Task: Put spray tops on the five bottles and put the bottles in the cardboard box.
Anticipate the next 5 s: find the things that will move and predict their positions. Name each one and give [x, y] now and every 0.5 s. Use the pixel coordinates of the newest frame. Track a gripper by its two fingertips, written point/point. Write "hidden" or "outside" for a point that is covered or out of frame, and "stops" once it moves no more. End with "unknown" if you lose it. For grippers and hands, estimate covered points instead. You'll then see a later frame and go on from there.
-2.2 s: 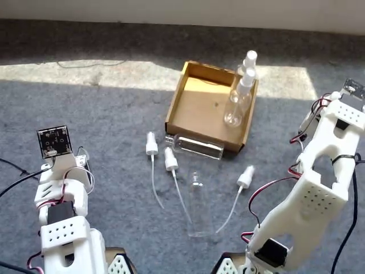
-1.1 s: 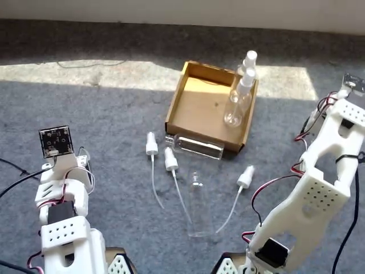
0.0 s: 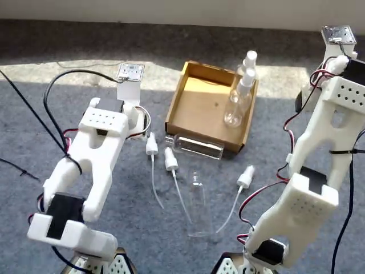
white spray top with tube: [153, 163] [156, 163] [137, 169] [123, 153] [99, 111] [126, 105] [152, 99] [172, 94] [169, 93] [181, 103] [192, 126]
clear plastic bottle: hidden hidden hidden hidden [188, 147] [188, 151] [187, 155] [186, 158] [186, 156] [190, 154] [198, 155]
left gripper: [131, 139]/[143, 141] [146, 142]/[157, 143] [136, 144]/[147, 146] [119, 124]/[129, 126] [87, 78]/[104, 76] [116, 72]/[135, 72] [146, 66]/[165, 69] [167, 61]/[187, 65] [162, 60]/[183, 62] [174, 71]/[193, 75] [181, 97]/[198, 102]
right gripper: [305, 106]/[323, 111] [278, 135]/[299, 137] [270, 149]/[291, 150] [237, 134]/[261, 131] [172, 149]/[193, 137] [168, 151]/[191, 138] [165, 153]/[189, 138] [162, 155]/[188, 138] [162, 153]/[187, 136] [166, 150]/[186, 129] [175, 151]/[197, 129]

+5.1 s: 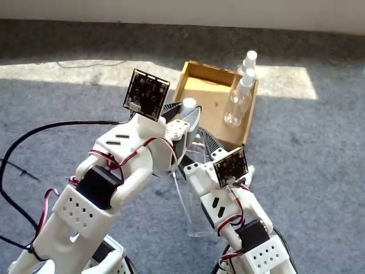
white spray top with tube: [194, 130] [193, 133] [194, 133] [195, 134] [193, 135] [206, 128] [229, 113] [227, 104] [232, 100] [239, 105] [229, 113]
clear plastic bottle: [199, 155] [201, 154] [202, 155] [202, 155] [202, 155] [213, 148] [228, 134] [226, 127] [230, 121] [237, 125] [229, 134]
left gripper: [182, 103]/[200, 107] [173, 94]/[199, 104] [176, 96]/[200, 107] [179, 98]/[202, 109] [183, 98]/[205, 110] [170, 94]/[192, 105] [152, 100]/[177, 114] [168, 123]/[199, 151] [164, 129]/[197, 160] [157, 126]/[189, 155] [165, 131]/[197, 162]
right gripper: [177, 151]/[200, 128] [178, 148]/[202, 126] [178, 149]/[202, 126] [179, 149]/[203, 126] [179, 149]/[203, 126] [191, 136]/[219, 122] [209, 114]/[240, 113] [207, 108]/[237, 106] [214, 101]/[244, 99] [221, 104]/[251, 102] [211, 118]/[241, 113]

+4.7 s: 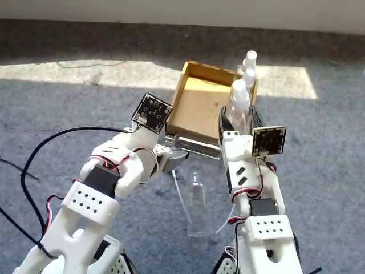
white spray top with tube: [240, 108] [222, 115] [216, 121] [220, 121] [228, 113] [235, 105] [240, 103] [242, 97] [241, 94] [240, 100] [240, 103]
clear plastic bottle: [240, 128] [222, 137] [214, 142] [218, 140] [226, 132] [234, 123] [238, 120] [240, 115] [240, 111] [239, 116] [238, 118]
left gripper: [156, 125]/[188, 154] [172, 136]/[202, 168] [178, 140]/[208, 173] [179, 142]/[208, 175] [180, 145]/[210, 179] [182, 149]/[211, 183] stops
right gripper: [223, 108]/[252, 106] [204, 125]/[234, 117] [197, 131]/[228, 122] [201, 126]/[232, 120] [211, 115]/[239, 112] [220, 105]/[247, 103] [225, 101]/[252, 100] [226, 94]/[254, 93] [226, 93]/[253, 92] [225, 99]/[251, 98] [225, 103]/[250, 102]

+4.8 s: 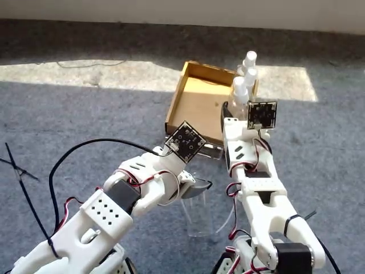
white spray top with tube: [240, 103] [240, 103] [239, 107] [239, 111] [240, 112] [242, 115] [244, 117] [241, 117] stops
clear plastic bottle: [238, 118] [238, 118] [236, 121] [236, 125] stops
right gripper: [225, 103]/[250, 102] [225, 103]/[250, 102] [224, 106]/[250, 105] [224, 110]/[253, 111] [226, 110]/[257, 111] [228, 110]/[262, 111] [230, 109]/[268, 111] [231, 105]/[275, 107] [233, 101]/[281, 104] [233, 98]/[285, 102] [235, 90]/[289, 95]

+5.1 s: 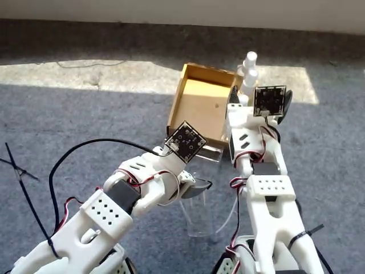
clear plastic bottle: [198, 206] [198, 206] [198, 206] [198, 206] [198, 206] [198, 206] [198, 206] [199, 210] [225, 198] [263, 170] hidden
left gripper: [182, 150]/[212, 184] [182, 150]/[212, 184] [70, 111]/[121, 118] [52, 140]/[96, 143] [42, 159]/[82, 159] [44, 161]/[84, 162] [44, 161]/[84, 162] [44, 161]/[84, 162] [45, 161]/[85, 161] [56, 158]/[96, 161] [81, 155]/[120, 160]
right gripper: [235, 87]/[290, 91] [242, 62]/[303, 70] [213, 97]/[275, 90] [193, 153]/[241, 137] [179, 190]/[216, 171] [177, 200]/[213, 184] [182, 204]/[213, 191] [186, 208]/[210, 198] [213, 190]/[234, 184] [255, 160]/[278, 158] [269, 162]/[290, 164]

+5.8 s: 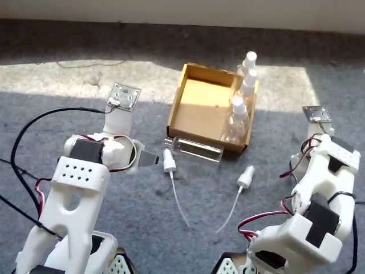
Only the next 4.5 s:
white spray top with tube: [173, 181] [173, 181] [173, 181] [173, 181] [173, 181] [173, 181] [168, 182] [152, 181] [126, 166] [99, 132]
clear plastic bottle: hidden hidden hidden hidden [301, 159] [297, 162] [297, 162] [294, 162] [265, 155] [195, 132]
left gripper: [120, 148]/[158, 160] [117, 148]/[155, 158] [115, 147]/[153, 157] [123, 148]/[160, 160] [137, 152]/[171, 166] [153, 158]/[180, 170] [158, 156]/[178, 161] [153, 158]/[162, 161] [119, 138]/[131, 138] [82, 92]/[99, 89]
right gripper: [291, 166]/[309, 172] [289, 168]/[307, 176] [288, 171]/[306, 179] [290, 165]/[309, 171] [293, 155]/[313, 159] [288, 158]/[308, 161] [288, 158]/[308, 161] [285, 158]/[305, 160] [255, 153]/[276, 151] [180, 133]/[205, 121]

